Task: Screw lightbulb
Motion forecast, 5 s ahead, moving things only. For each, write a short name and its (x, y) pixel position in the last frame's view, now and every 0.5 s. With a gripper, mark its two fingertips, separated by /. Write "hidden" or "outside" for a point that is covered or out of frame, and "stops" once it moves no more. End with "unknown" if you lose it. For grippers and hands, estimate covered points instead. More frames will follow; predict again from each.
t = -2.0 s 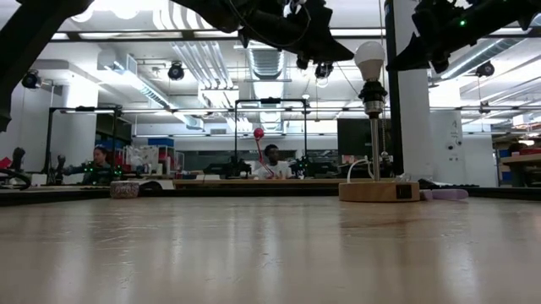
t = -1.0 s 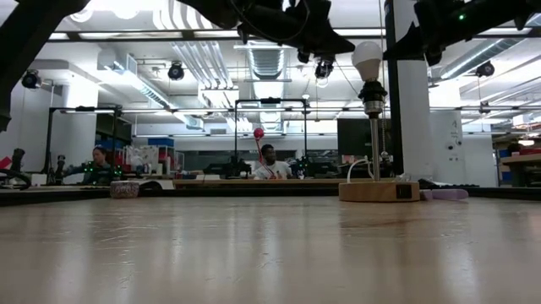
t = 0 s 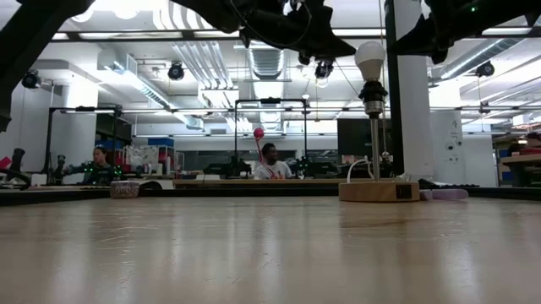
robot's left gripper: (354, 53)/(354, 53) (351, 42)/(351, 42) (353, 53)/(353, 53) (353, 54)/(353, 54) (350, 54)/(350, 54) (352, 54)/(352, 54) (354, 50)/(354, 50) (354, 52)/(354, 52) (355, 57)/(355, 57) (350, 61)/(350, 61) (355, 50)/(355, 50)
robot's right gripper: (387, 53)/(387, 53) (388, 58)/(389, 59) (379, 62)/(380, 62) (384, 60)/(384, 60) (388, 62)/(388, 62) (377, 65)/(377, 65) (381, 60)/(382, 60) (382, 64)/(382, 64) (383, 67)/(383, 67) (387, 71)/(388, 71) (384, 61)/(384, 61)

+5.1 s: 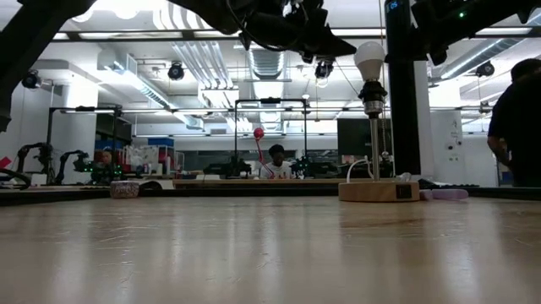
robot's left gripper: (356, 53)/(356, 53) (357, 50)/(357, 50) (356, 52)/(356, 52) (356, 54)/(356, 54) (350, 55)/(350, 55) (355, 49)/(355, 49) (358, 54)/(358, 54) (354, 61)/(354, 61) (349, 64)/(349, 64) (351, 62)/(351, 62) (356, 50)/(356, 50)

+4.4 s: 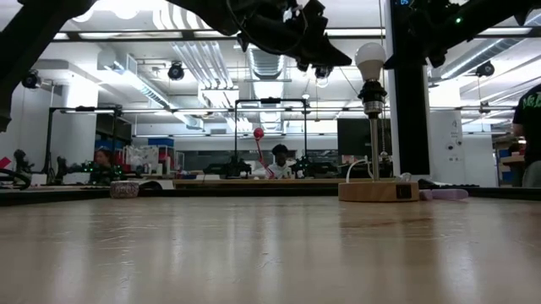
robot's left gripper: (351, 62)/(351, 62) (353, 58)/(353, 58) (359, 57)/(359, 57) (356, 61)/(356, 61) (351, 67)/(351, 67) (355, 52)/(355, 52) (354, 55)/(354, 55) (354, 51)/(354, 51) (352, 57)/(352, 57) (349, 61)/(349, 61) (352, 56)/(352, 56)

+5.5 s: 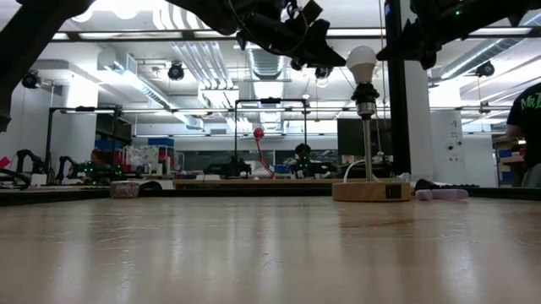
robot's left gripper: (347, 63)/(347, 63) (347, 63)/(347, 63) (326, 61)/(326, 61) (330, 56)/(330, 56) (340, 50)/(340, 50) (345, 55)/(345, 55) (346, 60)/(346, 60) (343, 58)/(343, 58) (348, 57)/(348, 57) stops
robot's right gripper: (376, 58)/(376, 59) (386, 64)/(387, 64) (387, 66)/(387, 67) (385, 64)/(385, 64) (383, 61)/(383, 61) (376, 63)/(376, 63) (375, 65)/(376, 65) (382, 66)/(383, 66) (377, 65)/(377, 65) (375, 63)/(375, 63) (380, 66)/(380, 66)

